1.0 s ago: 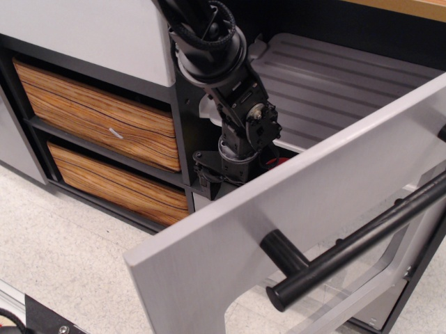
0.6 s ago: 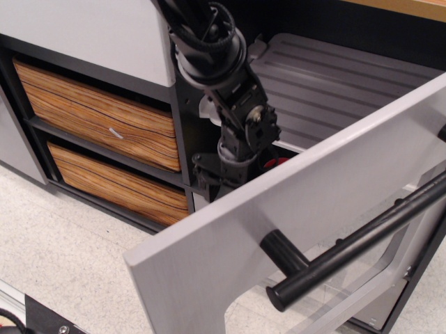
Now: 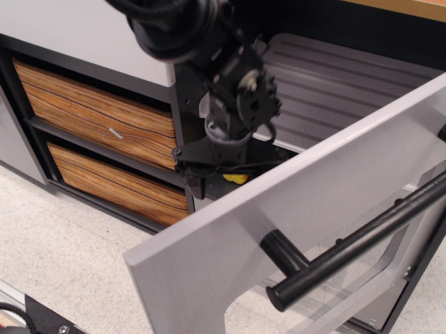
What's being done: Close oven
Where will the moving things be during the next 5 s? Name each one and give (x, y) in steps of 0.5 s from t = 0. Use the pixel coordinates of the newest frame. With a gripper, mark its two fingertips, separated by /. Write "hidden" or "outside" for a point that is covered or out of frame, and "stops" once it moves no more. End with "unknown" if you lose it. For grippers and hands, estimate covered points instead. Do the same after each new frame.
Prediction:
gray oven door with window and black handle: (311, 252) (311, 252) (311, 252) (311, 252) (311, 252) (304, 239) (297, 227) (286, 172) (289, 135) (298, 123) (305, 115)
black robot gripper: (205, 212)/(263, 205) (222, 198)/(292, 183) (246, 178)/(329, 156) (294, 159)/(376, 125) (354, 140)/(442, 106) (340, 165)/(425, 134) (325, 191)/(409, 163) (272, 170)/(348, 146) (252, 199)/(323, 183) (253, 193)/(316, 181) (246, 172)/(302, 159)

